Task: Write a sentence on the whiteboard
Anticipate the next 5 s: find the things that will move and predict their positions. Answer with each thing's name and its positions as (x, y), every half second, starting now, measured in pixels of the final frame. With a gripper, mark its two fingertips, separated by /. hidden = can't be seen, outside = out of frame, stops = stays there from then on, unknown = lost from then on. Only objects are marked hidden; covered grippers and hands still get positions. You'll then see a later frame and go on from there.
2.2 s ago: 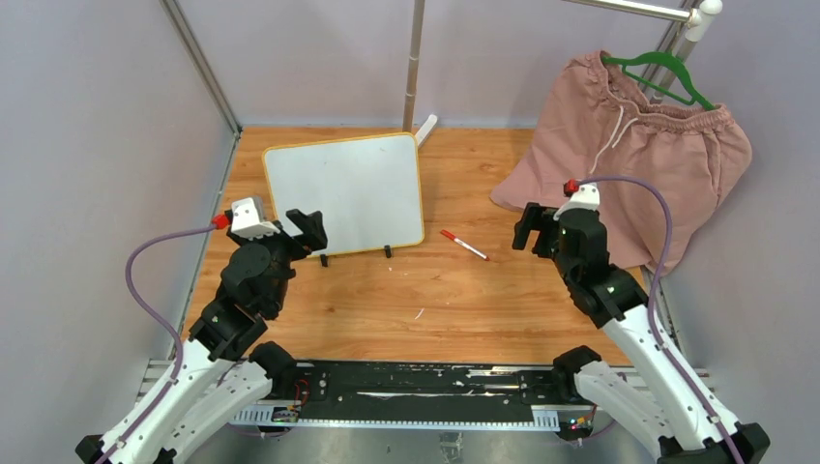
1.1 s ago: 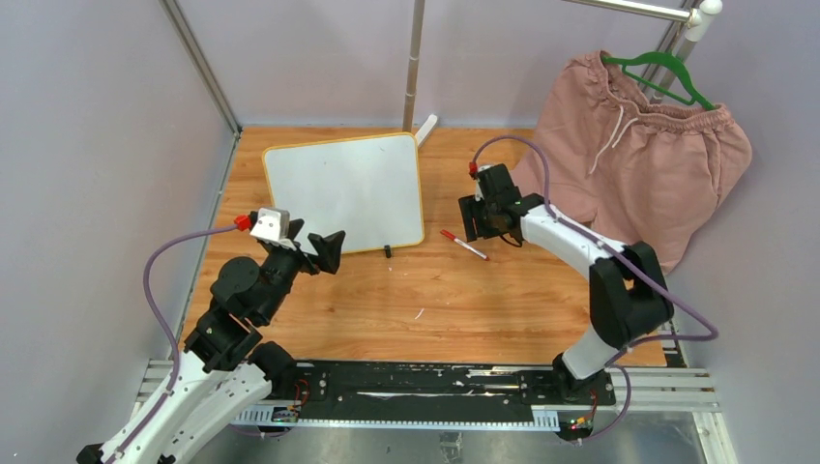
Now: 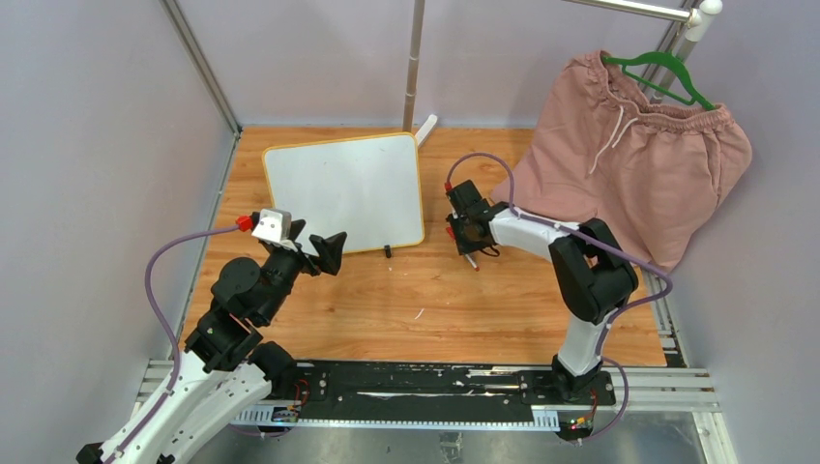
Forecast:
white marker pen: (465, 251) (474, 260) (471, 263) (467, 266) (454, 266) (425, 261) (417, 261) (414, 261) (411, 261) (410, 260) (420, 271)
red marker cap: (451, 232) hidden hidden hidden (444, 238) (415, 233) (407, 232) (404, 231) (400, 231) (398, 230) (390, 223)
robot's left gripper: (305, 221)/(345, 231) (304, 221)/(344, 231) (302, 221)/(342, 228) (331, 223)/(362, 226) (386, 209)/(399, 228) (403, 222)/(408, 239) (406, 223)/(410, 236) (410, 229)/(411, 231) (408, 228)/(408, 230) stops
robot's right gripper: (463, 250)/(467, 249) (469, 262)/(479, 259) (476, 263)/(476, 263) (484, 252)/(484, 252) (449, 269)/(449, 269) (420, 260)/(420, 260) (415, 260)/(415, 260) (413, 261)/(413, 261) (407, 269)/(420, 249) (397, 262)/(408, 246) (397, 258)/(397, 257)

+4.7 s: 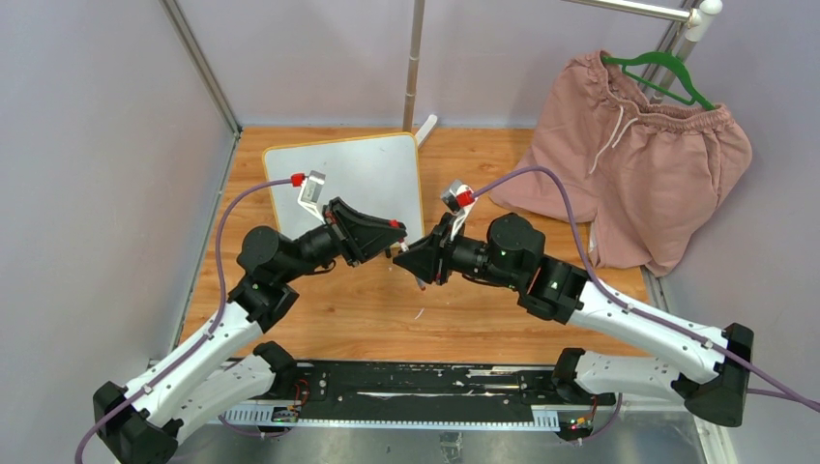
white marker pen: (410, 259) (429, 281) (511, 260) (559, 264) (563, 266) (565, 267) (565, 267) (565, 267) (564, 266) (538, 267) (480, 276)
red marker cap: (397, 229) (383, 217) (420, 204) hidden (479, 249) (481, 252) stops
robot's left gripper: (404, 229)/(405, 231) (390, 214)/(391, 216) (422, 203)/(425, 204) (473, 238)/(477, 239) (477, 243)/(482, 244) (479, 253)/(484, 253) (481, 255)/(487, 254) (482, 255)/(490, 254) (480, 255)/(490, 254) (474, 213)/(495, 210) (391, 234)/(420, 246)
robot's right gripper: (395, 255)/(398, 251) (413, 276)/(414, 276) (498, 251)/(499, 251) (554, 256)/(554, 256) (558, 259)/(559, 259) (558, 259)/(559, 259) (558, 258)/(558, 258) (557, 258)/(558, 258) (557, 258)/(558, 258) (546, 255)/(547, 255) (468, 271)/(468, 270)

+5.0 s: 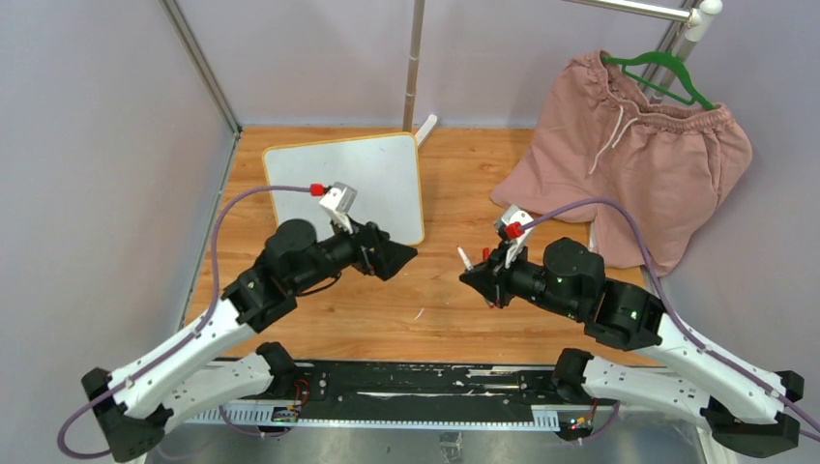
white marker pen: (475, 277) (431, 286) (416, 287) (409, 279) (391, 249) (378, 222) (370, 220) stops
robot's left gripper: (389, 235)/(416, 249) (400, 248)/(406, 274) (410, 262)/(410, 277) (411, 271)/(411, 271) (390, 240)/(390, 241) (367, 203)/(367, 203) (346, 206)/(345, 207) (349, 206)/(348, 206) stops
robot's right gripper: (462, 273)/(462, 272) (413, 288)/(413, 287) (401, 289)/(401, 288) (401, 291)/(401, 290) (407, 291)/(415, 261) (400, 257)/(412, 231) (376, 235)/(390, 208) (366, 227)/(377, 204) (356, 222)/(367, 200) (353, 219)/(361, 204) (357, 216)/(358, 213)

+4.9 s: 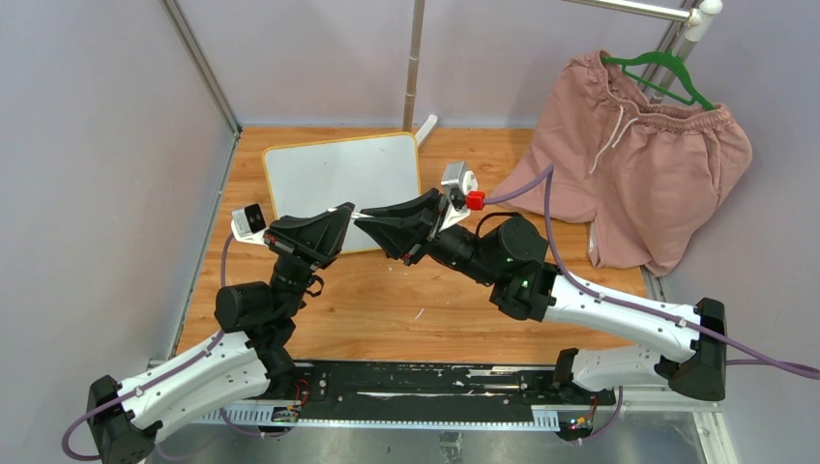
white marker pen: (370, 217) (373, 218) (374, 219) (374, 219) (374, 219) (380, 219) (418, 217) (459, 232) (483, 249) stops
robot's left gripper: (353, 206)/(352, 206) (355, 207)/(355, 207) (356, 207)/(356, 207) (356, 207)/(355, 207) (356, 207)/(356, 207) (357, 207)/(356, 207) (354, 208)/(341, 218) (289, 193)/(329, 199) (282, 227)/(322, 223) (310, 275)/(343, 267) (316, 273)/(334, 268)
robot's right gripper: (356, 217)/(359, 212) (360, 218)/(362, 216) (360, 220)/(365, 210) (361, 217)/(363, 213) (359, 221)/(364, 213) (361, 218)/(364, 212) (379, 213)/(381, 211) (456, 228)/(458, 226) (470, 244)/(472, 242) stops

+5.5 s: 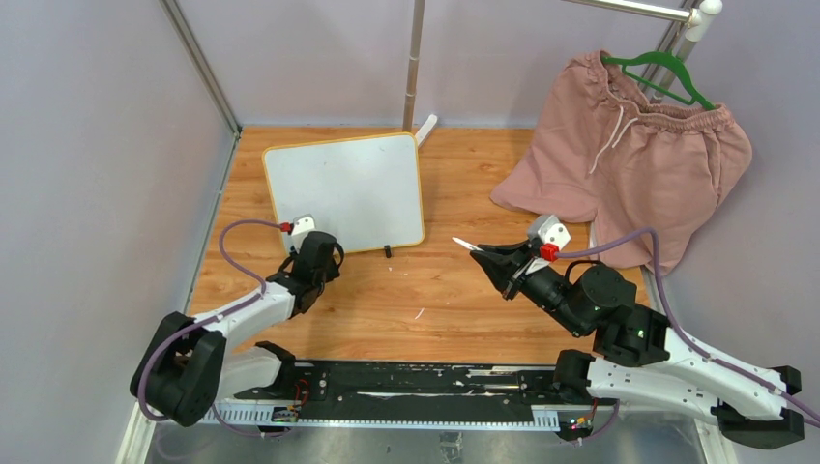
white marker pen: (486, 253) (486, 253) (488, 253) (489, 251) (490, 252) (493, 255) (496, 255) (492, 256) (474, 261) (452, 255) (440, 244)
yellow-framed whiteboard: (345, 195) (345, 195) (344, 195) (352, 195) (372, 195) (399, 191) stops
robot's left gripper: (318, 265)/(330, 261) (322, 264)/(330, 261) (325, 264)/(330, 263) (339, 266)/(344, 265) (357, 267)/(362, 267) (381, 262)/(386, 262) (381, 263)/(393, 263) (351, 252)/(381, 250) (296, 233)/(322, 218) (321, 215)/(338, 199) (323, 209)/(333, 195)
robot's right gripper: (472, 248)/(474, 246) (472, 248)/(474, 246) (474, 248)/(476, 246) (477, 247)/(479, 245) (478, 248)/(479, 246) (481, 251)/(483, 249) (485, 250)/(487, 248) (481, 251)/(483, 249) (463, 258)/(465, 256) (439, 252)/(440, 250) (428, 236)/(430, 234)

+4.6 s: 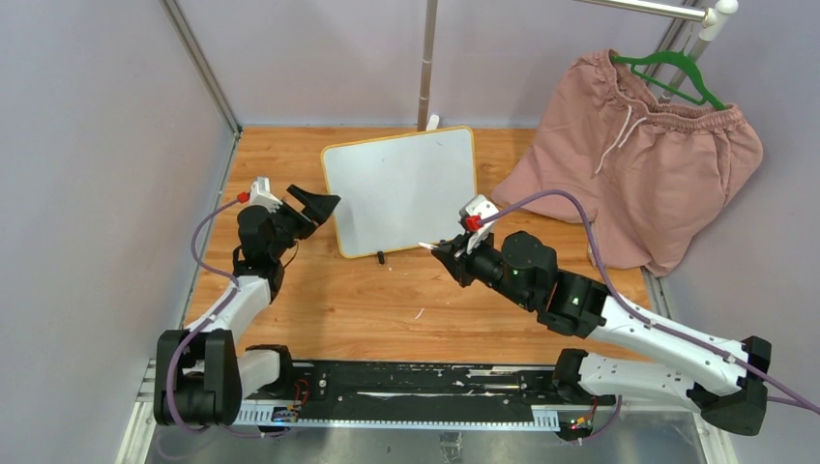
white marker pen: (447, 253) (441, 243) (437, 243) (431, 244) (428, 243) (425, 243) (408, 231) (378, 211) (368, 192) (361, 184) (360, 181)
robot's right gripper: (434, 247)/(436, 245) (431, 236)/(433, 234) (428, 238)/(430, 237) (420, 233)/(421, 232) (416, 236)/(418, 234) (416, 237)/(417, 235) (400, 224)/(402, 223) (369, 208)/(371, 206) (358, 187)/(360, 185) (350, 180)/(352, 179) (349, 175)/(351, 174)

